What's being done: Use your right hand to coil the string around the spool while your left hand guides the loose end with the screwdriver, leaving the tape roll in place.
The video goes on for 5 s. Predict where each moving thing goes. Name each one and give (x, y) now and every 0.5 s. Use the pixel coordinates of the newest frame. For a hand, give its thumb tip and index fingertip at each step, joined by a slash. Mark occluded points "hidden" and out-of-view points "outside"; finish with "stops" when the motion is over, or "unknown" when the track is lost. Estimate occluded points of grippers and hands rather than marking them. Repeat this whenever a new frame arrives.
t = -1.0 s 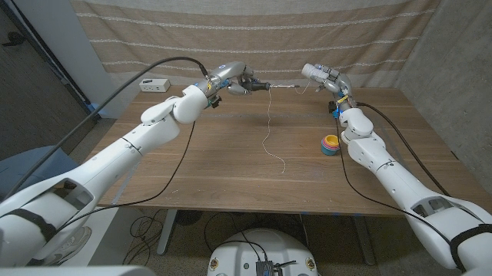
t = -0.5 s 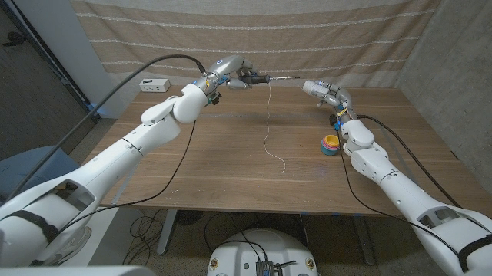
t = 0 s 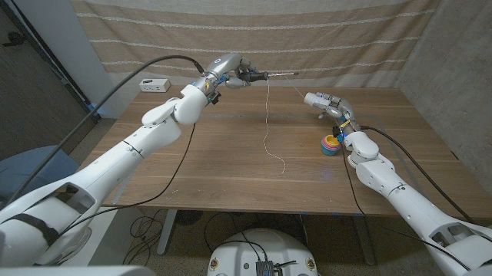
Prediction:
black-handled screwdriver: (267, 76) (266, 77) (263, 86) (258, 97) (256, 107) (254, 117) (254, 125) (254, 128) (254, 133) stops
white string spool: (317, 100) (317, 100) (309, 103) (301, 107) (298, 117) (302, 121) (304, 124) (301, 130) stops
loose white string: (268, 114) (268, 116) (268, 121) (268, 128) (268, 133) (268, 136) (268, 140) stops
left robot hand: (248, 84)/(253, 73) (248, 86)/(251, 74) (244, 94)/(249, 82) (239, 103)/(245, 94) (236, 113)/(242, 104) (234, 121)/(241, 113) (234, 128)/(241, 122) (237, 129)/(242, 123) (238, 124)/(243, 115) (240, 109)/(244, 97) (239, 91)/(241, 77)
right robot hand: (321, 108)/(317, 94) (321, 108)/(317, 94) (313, 109)/(306, 97) (305, 112)/(296, 103) (304, 118)/(293, 113) (308, 120)/(294, 118) (310, 122)/(297, 121) (307, 126)/(296, 124) (301, 120)/(293, 126) (295, 110)/(292, 109) (293, 98)/(298, 92)

